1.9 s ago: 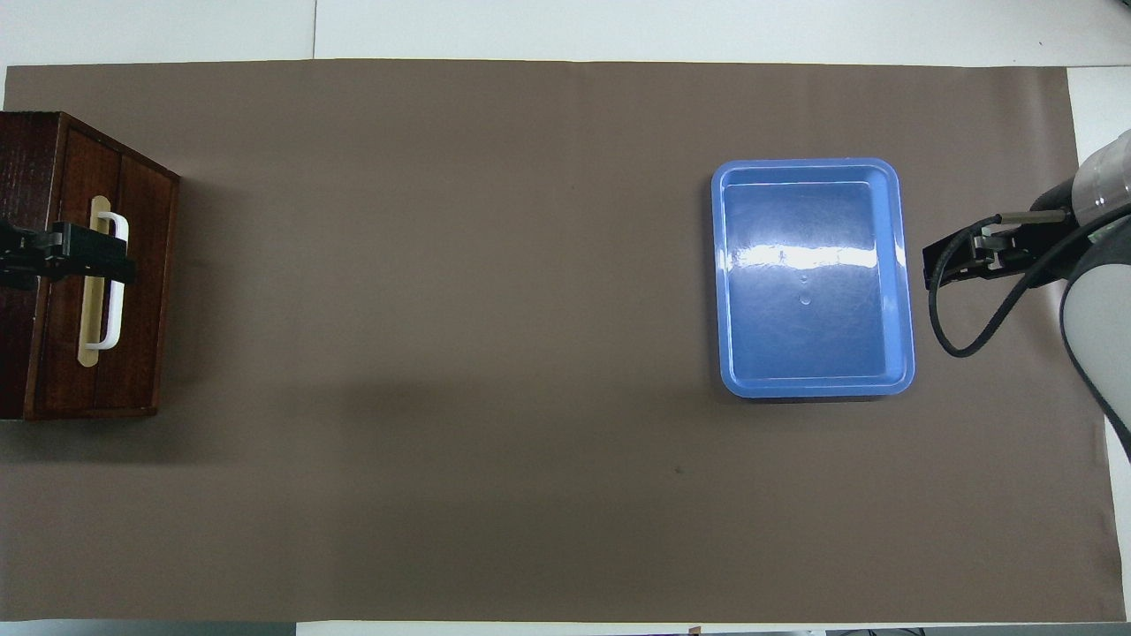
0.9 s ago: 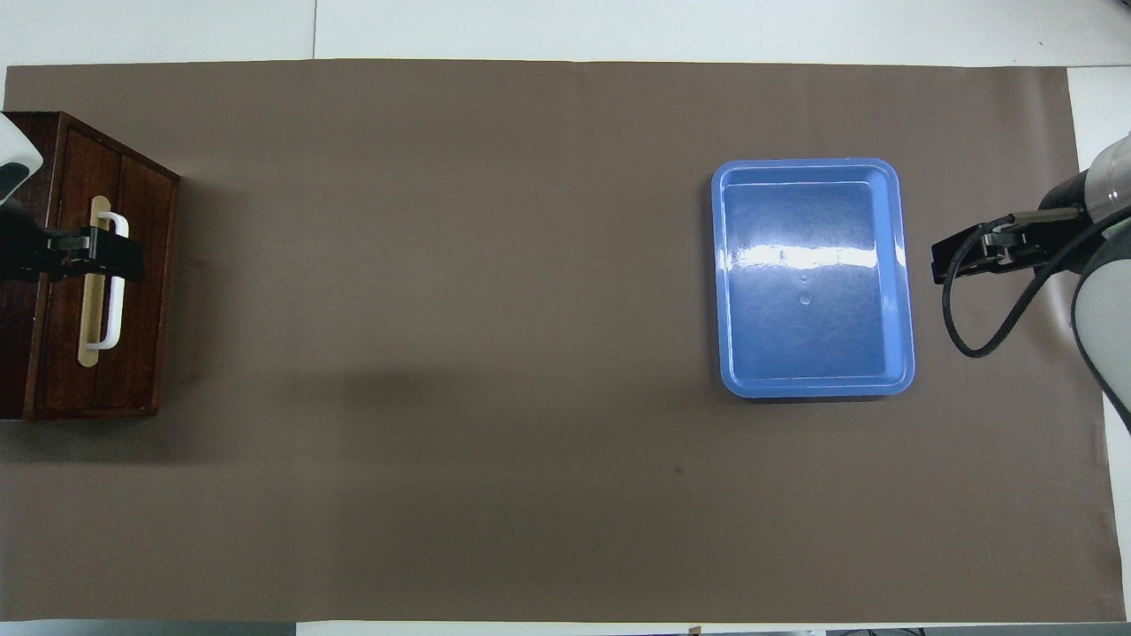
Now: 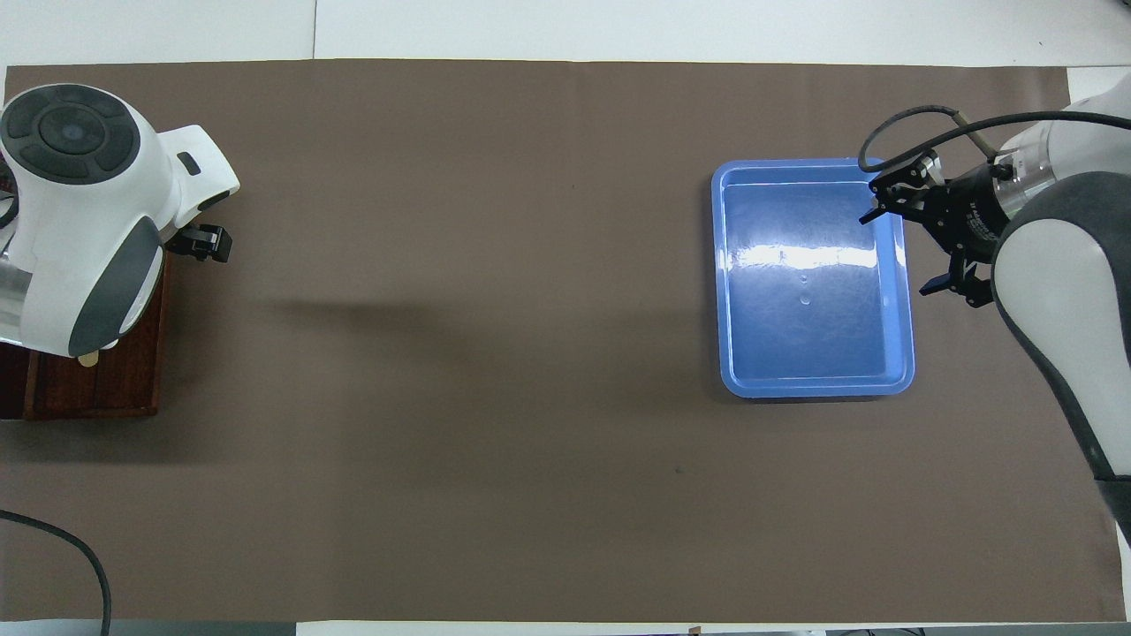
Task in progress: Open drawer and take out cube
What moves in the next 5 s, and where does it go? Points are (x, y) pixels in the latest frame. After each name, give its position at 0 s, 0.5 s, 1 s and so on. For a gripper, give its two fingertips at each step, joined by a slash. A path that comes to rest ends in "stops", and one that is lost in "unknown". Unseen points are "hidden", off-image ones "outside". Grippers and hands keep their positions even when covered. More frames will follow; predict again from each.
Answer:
wooden drawer with white handle: (92, 274) (92, 274) (92, 274) (92, 274) (92, 274) (104, 272) (130, 270) stops
robot's left gripper: (198, 250)/(110, 230) (184, 251)/(98, 226) (184, 256)/(102, 232) (186, 266)/(106, 245) (197, 262)/(116, 249) (244, 255)/(166, 246) (318, 257)/(244, 248) (324, 248)/(248, 246) (233, 194)/(150, 220) (93, 194)/(50, 266) (108, 223)/(99, 298)
robot's right gripper: (925, 283)/(869, 219) (807, 262)/(775, 188) (711, 260)/(698, 182) (674, 278)/(659, 204) (672, 281)/(656, 207) (669, 285)/(653, 212) (666, 288)/(649, 216) (664, 284)/(648, 212) (626, 261)/(611, 188) (616, 257)/(600, 185) (615, 257)/(600, 185)

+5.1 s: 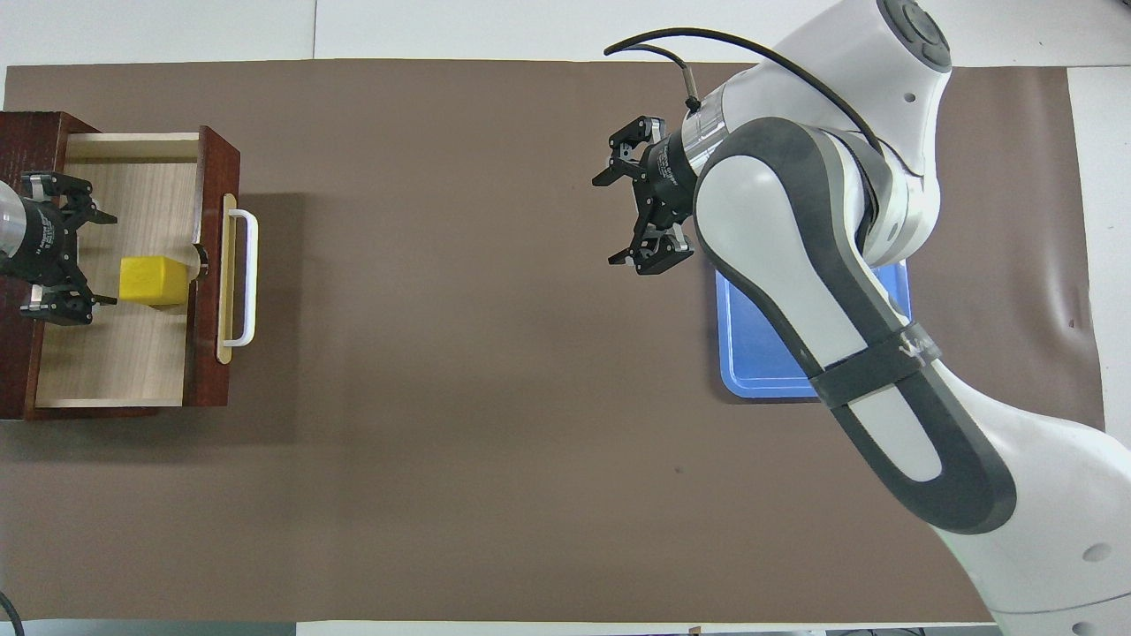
yellow cube: (154, 281) (156, 279) (159, 274) (159, 274) (158, 274) (157, 275) (125, 245) (229, 232) (383, 271) (419, 268) (422, 266)
robot's left gripper: (104, 221)/(105, 296) (99, 224)/(112, 296) (123, 227)/(133, 298) (131, 239)/(138, 310) (134, 243)/(150, 311) (137, 256)/(150, 302) (106, 230)/(118, 272) (204, 208)/(208, 255) (365, 245)/(367, 291) (402, 248)/(405, 291) (402, 245)/(405, 288)
robot's right gripper: (615, 256)/(600, 184) (610, 259)/(594, 188) (608, 259)/(592, 188) (610, 258)/(594, 186) (616, 253)/(601, 181) (616, 253)/(601, 181) (615, 254)/(600, 182) (614, 254)/(599, 182) (611, 256)/(596, 184) (612, 258)/(597, 186) (591, 277)/(573, 206)

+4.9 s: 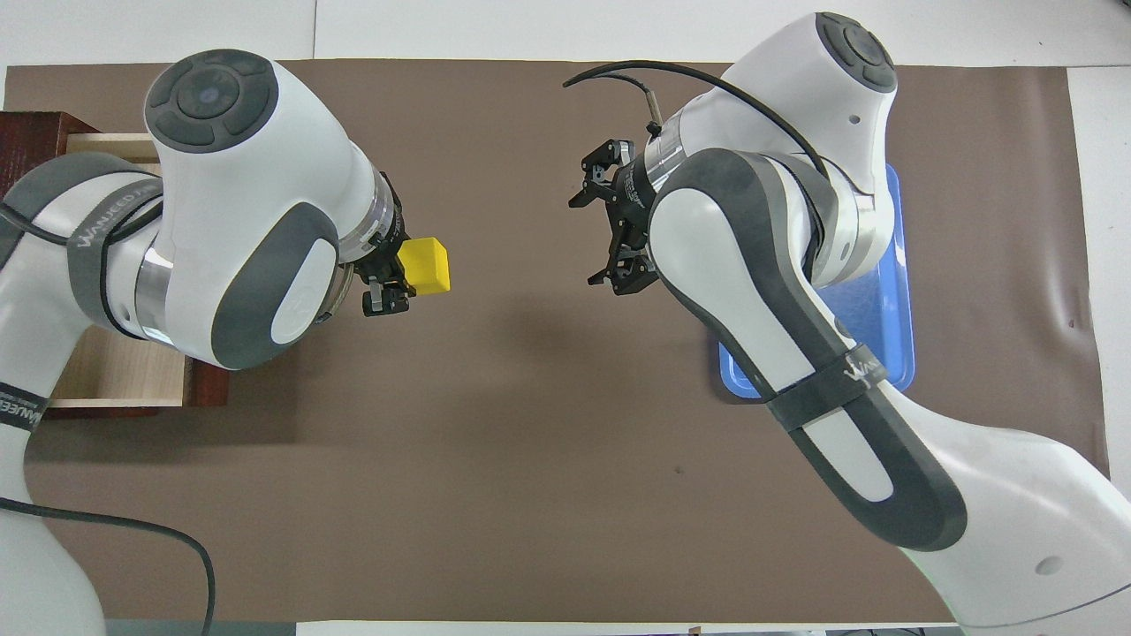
yellow cube: (422, 267) (422, 263) (424, 254) (428, 255) (430, 256) (431, 257) (430, 259) (430, 260) (432, 260) (432, 260) (475, 233)
robot's left gripper: (402, 245)/(405, 289) (402, 243)/(406, 286) (403, 234)/(409, 277) (406, 235)/(413, 278) (407, 236)/(413, 279) (408, 236)/(414, 279) (409, 239)/(415, 282) (412, 241)/(417, 284) (415, 243)/(420, 286) (408, 226)/(418, 296) (333, 208)/(349, 279)
robot's right gripper: (596, 276)/(578, 205) (527, 303)/(512, 232) (501, 313)/(488, 243) (481, 297)/(469, 227) (473, 296)/(461, 227) (459, 292)/(448, 224) (452, 289)/(442, 221) (443, 293)/(433, 233) (442, 282)/(436, 238) (443, 280)/(438, 236) (465, 262)/(460, 218)

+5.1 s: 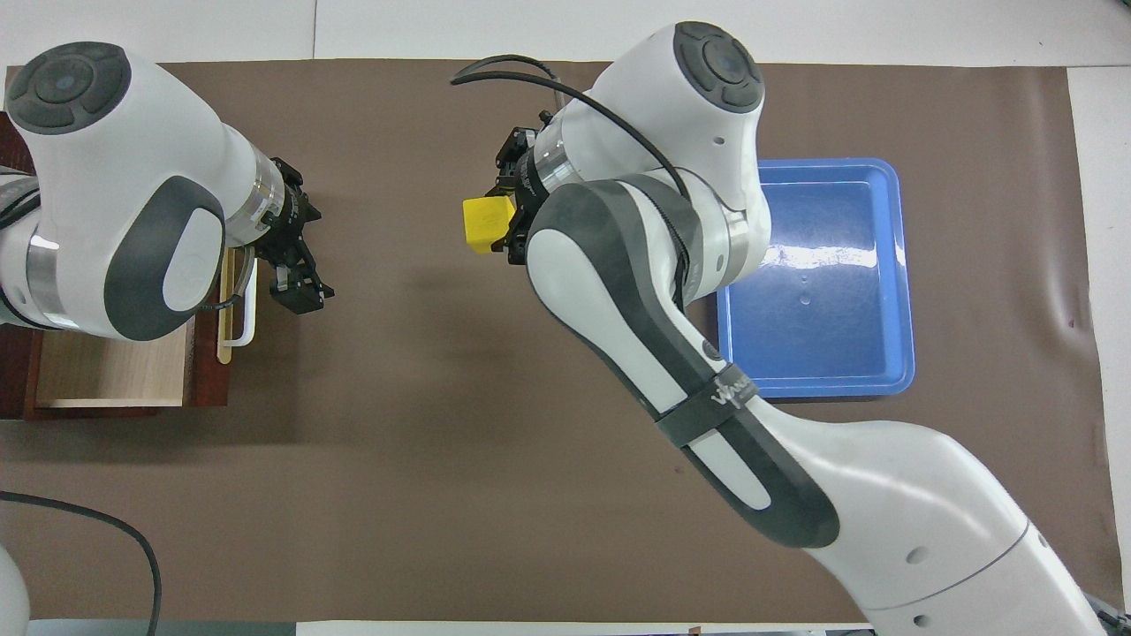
wooden drawer with white handle: (138, 270) (138, 270) (136, 271) (124, 274) (105, 274) (95, 275) stops
yellow cube: (491, 223) (653, 188) (788, 221) (825, 249) (823, 270) (822, 283) stops
robot's left gripper: (313, 218)/(326, 288) (269, 248)/(276, 317) (231, 252)/(233, 321) (198, 249)/(194, 320) (134, 251)/(125, 322) (96, 258)/(84, 329) (81, 261)/(67, 333) (60, 250)/(38, 326) (72, 264)/(18, 336) (90, 291)/outside (107, 305)/(16, 332)
robot's right gripper: (499, 243)/(494, 199) (660, 204)/(655, 163) (801, 241)/(793, 203) (830, 267)/(824, 230) (829, 292)/(823, 256) (826, 302)/(821, 266) (824, 307)/(817, 268) (833, 308)/(820, 245) (902, 311)/(862, 246) (985, 316)/(906, 282) (1026, 319)/(937, 320)

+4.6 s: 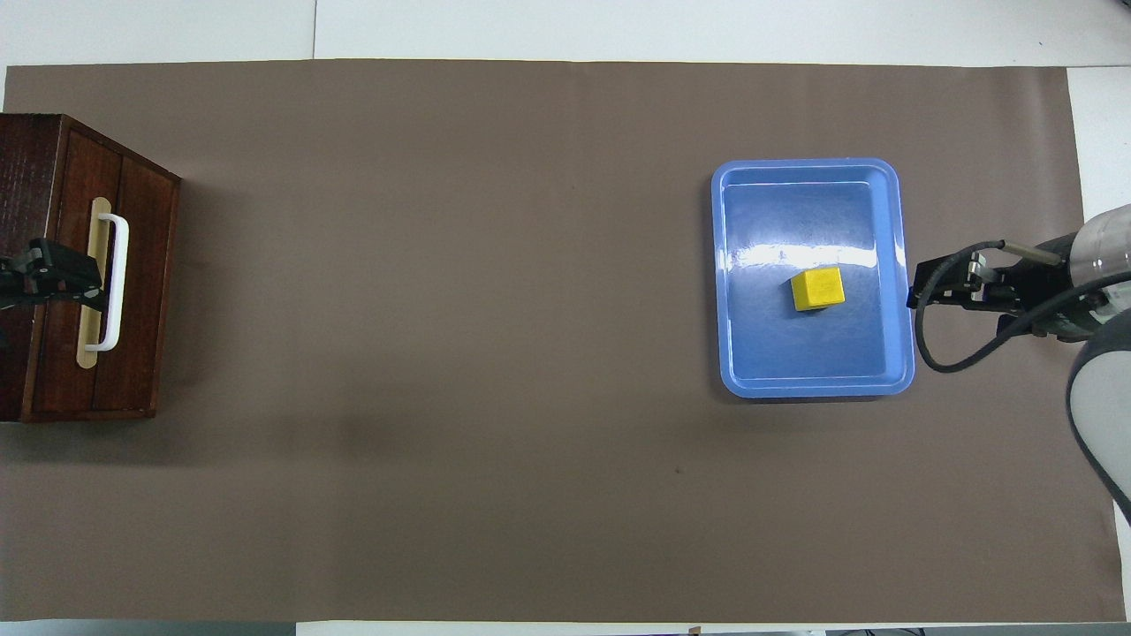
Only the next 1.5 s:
robot's right gripper: (1000, 326)/(915, 300) (1032, 316)/(942, 319) (1037, 313)/(946, 316) (1050, 313)/(957, 316)

